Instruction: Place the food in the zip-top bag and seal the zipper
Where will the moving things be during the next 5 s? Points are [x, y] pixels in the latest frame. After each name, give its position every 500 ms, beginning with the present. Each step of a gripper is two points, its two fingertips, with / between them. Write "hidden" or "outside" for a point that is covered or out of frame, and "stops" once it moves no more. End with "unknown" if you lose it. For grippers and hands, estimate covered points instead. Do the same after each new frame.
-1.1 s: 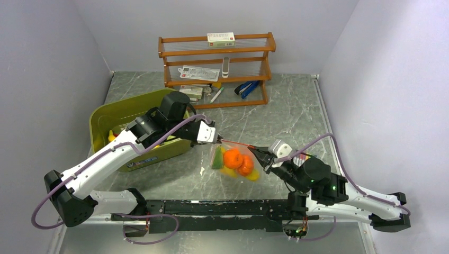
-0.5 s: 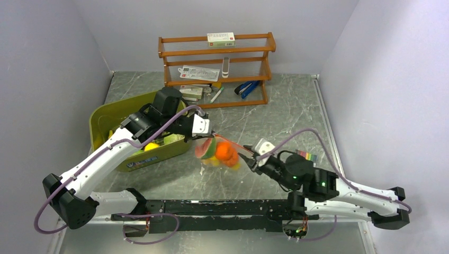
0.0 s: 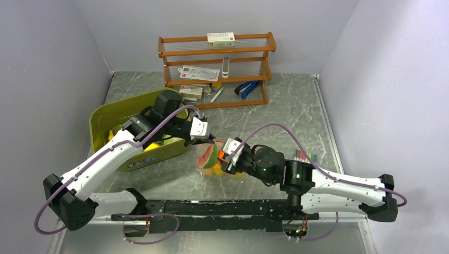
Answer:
clear zip-top bag of toy food: [220, 158] [218, 152] [215, 158] [215, 158] [220, 159] [228, 160] [232, 160] [232, 159] [234, 158] [242, 166] [239, 168]
robot's left gripper: [215, 140]/[215, 142] [213, 143]/[213, 145] [214, 143]/[213, 145] [213, 144]/[213, 146] [212, 143]/[212, 145] [208, 144]/[208, 146] [206, 142]/[205, 144] [205, 140]/[205, 142] [214, 114]/[214, 116] [215, 126]/[215, 128] [218, 131]/[219, 138]
robot's right gripper: [218, 157]/[224, 143] [216, 152]/[222, 138] [212, 151]/[216, 139] [216, 145]/[216, 144] [224, 145]/[224, 144] [235, 146]/[236, 145] [239, 147]/[239, 146] [240, 145]/[240, 145] [247, 118]/[247, 117] [249, 128]/[250, 128] [249, 144]/[249, 143]

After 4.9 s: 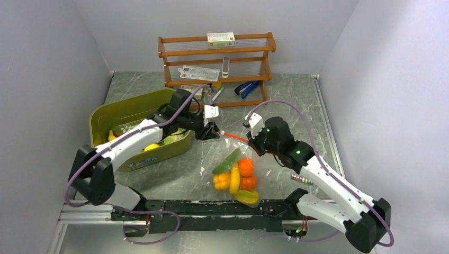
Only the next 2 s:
clear zip-top bag of toy food: [239, 169] [242, 158] [247, 155] stops
robot's left gripper: [219, 131]/[220, 137] [213, 111]/[217, 130] [189, 105]/[204, 122] [162, 93]/[185, 99] [149, 106]/[171, 109]
robot's right gripper: [248, 143]/[249, 142] [253, 131]/[254, 131] [249, 120]/[263, 112] [267, 99]/[290, 98] [270, 109]/[290, 113]

